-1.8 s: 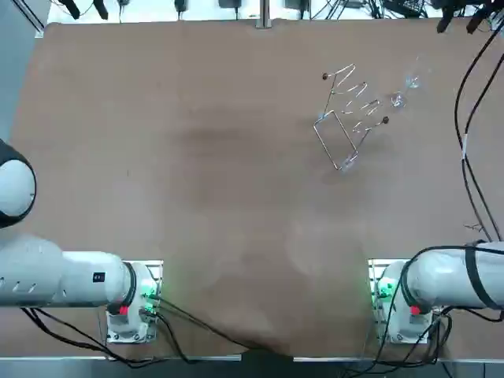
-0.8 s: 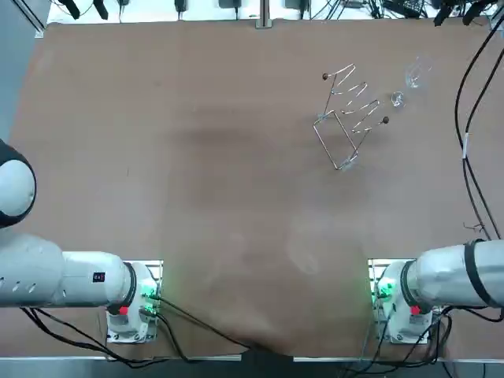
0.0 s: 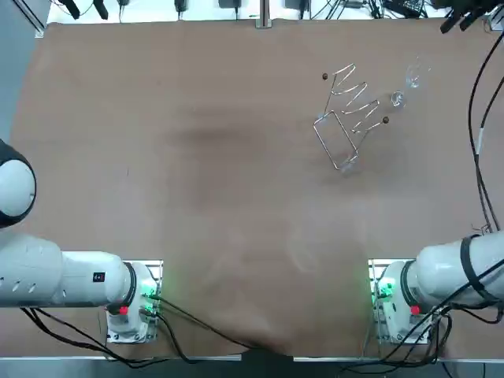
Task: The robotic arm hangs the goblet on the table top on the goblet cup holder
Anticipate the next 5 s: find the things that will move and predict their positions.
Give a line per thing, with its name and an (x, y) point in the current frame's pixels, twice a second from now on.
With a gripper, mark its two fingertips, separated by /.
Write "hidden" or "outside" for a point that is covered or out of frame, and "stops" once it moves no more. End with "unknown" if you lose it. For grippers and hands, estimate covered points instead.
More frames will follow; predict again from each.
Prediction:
right gripper: (443, 32)/(462, 30) (455, 44)/(467, 36) (460, 57)/(467, 45) (446, 75)/(451, 60) (432, 92)/(435, 76) (421, 101)/(423, 84) (413, 100)/(415, 85) (405, 99)/(408, 85) (400, 97)/(404, 85) (399, 95)/(402, 85) (400, 93)/(402, 86)

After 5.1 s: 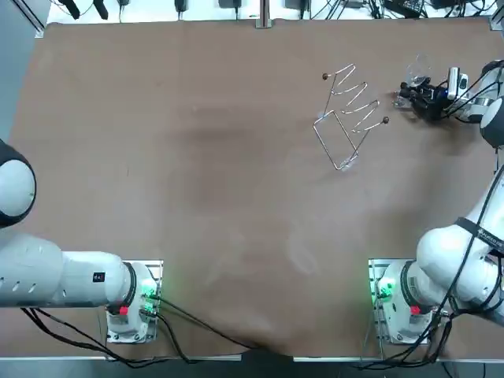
clear glass goblet: (413, 80) (413, 77) (418, 54) (419, 32) (409, 32) (396, 38) (380, 45) (371, 56) (366, 62) (362, 67) (354, 74)
right gripper: (400, 92)/(402, 87) (400, 89)/(401, 83) (407, 67)/(407, 62) (411, 51)/(411, 48) (401, 44)/(402, 44) (387, 42)/(390, 45) (376, 49)/(381, 52) (368, 54)/(373, 58) (363, 59)/(368, 62) (360, 64)/(365, 67) (353, 70)/(359, 72)

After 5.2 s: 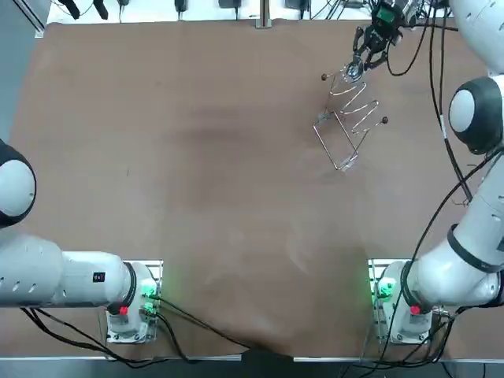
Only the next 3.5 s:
clear glass goblet: (350, 78) (343, 83) (337, 93) (333, 102) (338, 99) (345, 94) stops
right gripper: (350, 72)/(355, 75) (345, 76)/(350, 79) (343, 75)/(351, 79) (343, 69)/(355, 79) (357, 47)/(373, 64) (369, 29)/(388, 50) outside outside

